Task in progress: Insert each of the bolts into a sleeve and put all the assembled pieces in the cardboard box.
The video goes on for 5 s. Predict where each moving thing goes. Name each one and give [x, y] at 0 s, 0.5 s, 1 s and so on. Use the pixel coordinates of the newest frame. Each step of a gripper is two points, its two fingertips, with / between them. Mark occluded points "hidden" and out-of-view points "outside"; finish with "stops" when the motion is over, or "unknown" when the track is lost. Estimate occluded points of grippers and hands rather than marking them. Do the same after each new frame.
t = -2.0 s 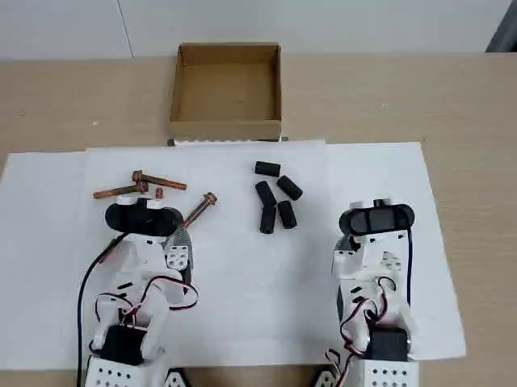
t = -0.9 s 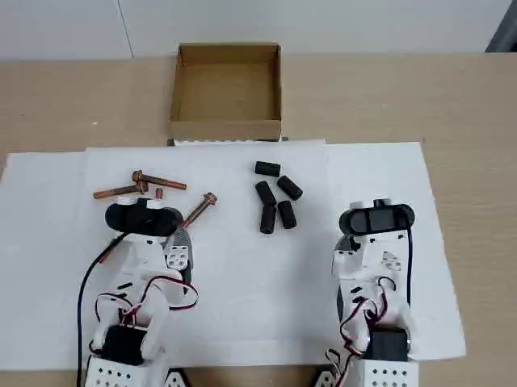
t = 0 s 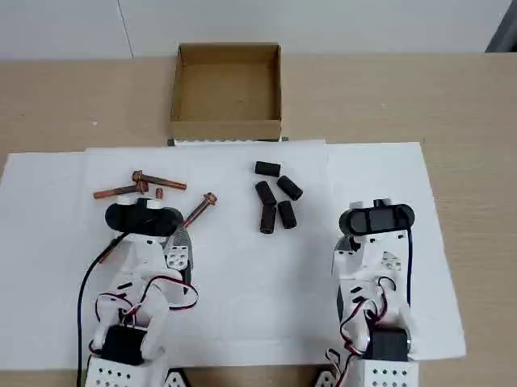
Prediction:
left gripper: [175, 221]/[181, 223] [175, 221]/[181, 223] [174, 221]/[180, 222] [164, 218]/[170, 220] [128, 209]/[135, 211] [102, 196]/[109, 198] [107, 197]/[114, 199] [118, 204]/[126, 206] [129, 211]/[137, 213] [139, 214]/[147, 216] [145, 218]/[153, 220]
right gripper: [347, 233]/[353, 232] [347, 233]/[353, 232] [347, 233]/[353, 232] [347, 233]/[353, 232] [347, 233]/[353, 232] [347, 233]/[353, 232] [354, 232]/[361, 230] [356, 216]/[363, 215] [355, 198]/[363, 197] [318, 187]/[326, 184] [295, 187]/[303, 182]

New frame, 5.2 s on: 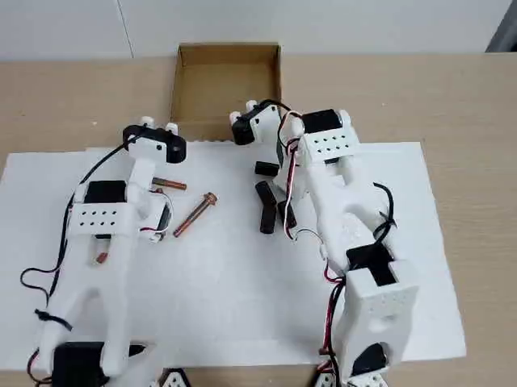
black cylindrical sleeve: hidden [290, 188] [290, 188] [289, 189] [290, 190] [318, 180] [348, 173] [357, 182] [358, 181] [358, 181] hidden
left gripper: [147, 220]/[155, 223] [147, 219]/[155, 221] [147, 219]/[155, 221] [147, 219]/[155, 221] [148, 220]/[156, 223] [149, 201]/[157, 204] [159, 182]/[167, 187] [190, 188]/[204, 196] [192, 193]/[212, 206] [194, 202]/[207, 213] [193, 188]/[203, 197]
right gripper: [287, 188]/[296, 183] [281, 185]/[298, 175] [280, 190]/[297, 178] [280, 195]/[296, 181] [283, 195]/[296, 183] [311, 184]/[324, 174] [341, 176]/[354, 167] [350, 185]/[364, 176] [351, 185]/[364, 176] [351, 185]/[364, 176] [352, 191]/[366, 183]

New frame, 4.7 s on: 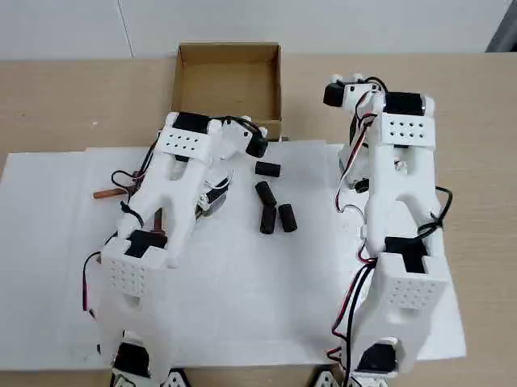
copper-coloured flange bolt: [195, 214] hidden hidden hidden [183, 190] [184, 216] [197, 226] [207, 231] [218, 234] [220, 239] [228, 246]
black cylindrical sleeve: [358, 181] hidden hidden hidden hidden [265, 247] [253, 252] [244, 256] [238, 260] stops
left gripper: [195, 205]/[205, 215] [192, 178]/[201, 185] [182, 158]/[192, 164] [180, 170]/[192, 171] [178, 181]/[192, 179] [168, 207]/[184, 202] [179, 218]/[195, 211] [188, 222]/[204, 215] [199, 223]/[216, 217] [203, 228]/[221, 224] [212, 237]/[236, 241]
right gripper: [351, 185]/[364, 176] [353, 196]/[366, 188] [353, 217]/[366, 210] [331, 221]/[345, 215] [309, 225]/[323, 219] [265, 248]/[281, 239] [245, 258]/[261, 247] [238, 262]/[252, 250] [230, 266]/[246, 254] stops

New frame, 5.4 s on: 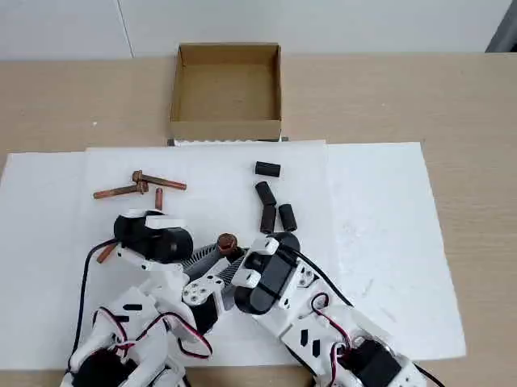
copper-coloured flange bolt: [234, 252] [253, 243] [271, 233] [295, 223] [329, 207] [327, 161] [306, 87] [282, 72] [259, 87] [258, 98] hidden
black cylindrical sleeve: [238, 257] [255, 247] [272, 236] [294, 225] [329, 210] [327, 163] [306, 88] [282, 73] [259, 84] hidden hidden
left gripper: [220, 244]/[248, 255] [193, 234]/[216, 241] [167, 223]/[184, 227] [142, 218]/[156, 219] [132, 231]/[147, 234] [134, 235]/[150, 239] stops
right gripper: [231, 265]/[246, 253] [248, 254]/[263, 243] [265, 242]/[280, 232] [286, 230]/[302, 222] [318, 209]/[336, 206] [316, 163]/[335, 161] [297, 92]/[314, 90] [274, 77]/[290, 75] [251, 87]/[268, 83] [250, 84]/[275, 80] [259, 97]/[284, 92]

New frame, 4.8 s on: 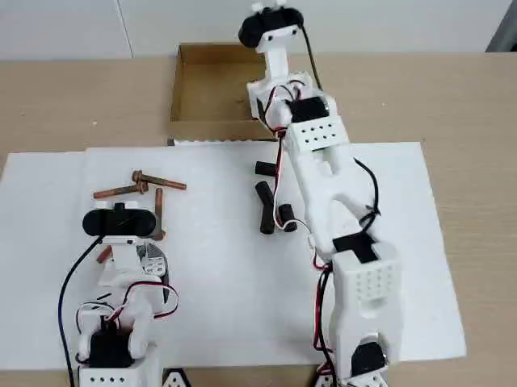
black cylindrical sleeve: [288, 218] [288, 218] [288, 218] [288, 218] [289, 217] [290, 217] [291, 211] [293, 203] hidden hidden hidden
left gripper: [134, 235]/[150, 239] [134, 235]/[150, 239] [134, 235]/[150, 239] [134, 235]/[150, 239] [134, 235]/[150, 239] [134, 235]/[150, 239] [134, 235]/[150, 239] [134, 235]/[150, 239] [134, 235]/[150, 239] [129, 228]/[145, 231] [116, 213]/[134, 215]
right gripper: [253, 82]/[278, 77] [269, 119]/[293, 114] [276, 185]/[299, 178] [278, 210]/[300, 202] [279, 214]/[299, 206] [280, 219]/[298, 210] [282, 213]/[299, 206] [285, 206]/[301, 199] [294, 168]/[310, 162] [326, 208]/[343, 202] [342, 223]/[359, 218]

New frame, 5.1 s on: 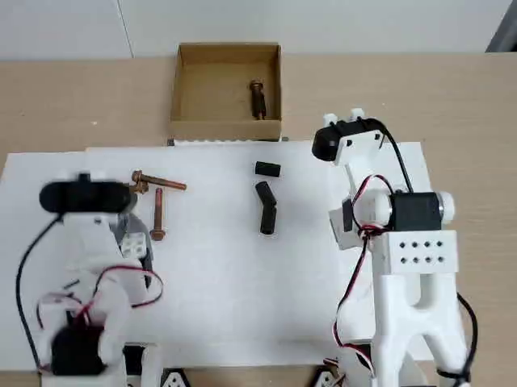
left gripper: [114, 210]/[132, 212] [119, 212]/[135, 214] [105, 223]/[120, 231] [109, 227]/[124, 238] [110, 224]/[129, 239] [114, 223]/[130, 235] [119, 223]/[129, 232] [118, 202]/[127, 209] [127, 201]/[137, 208] [129, 201]/[141, 201] [131, 200]/[145, 195]
right gripper: [346, 227]/[363, 222] [343, 238]/[359, 233] [349, 242]/[366, 237] [349, 244]/[366, 239] [349, 244]/[366, 239] [349, 244]/[366, 239] [349, 245]/[366, 240] [353, 246]/[370, 240] [352, 244]/[371, 238] [321, 245]/[338, 237] [289, 246]/[305, 237]

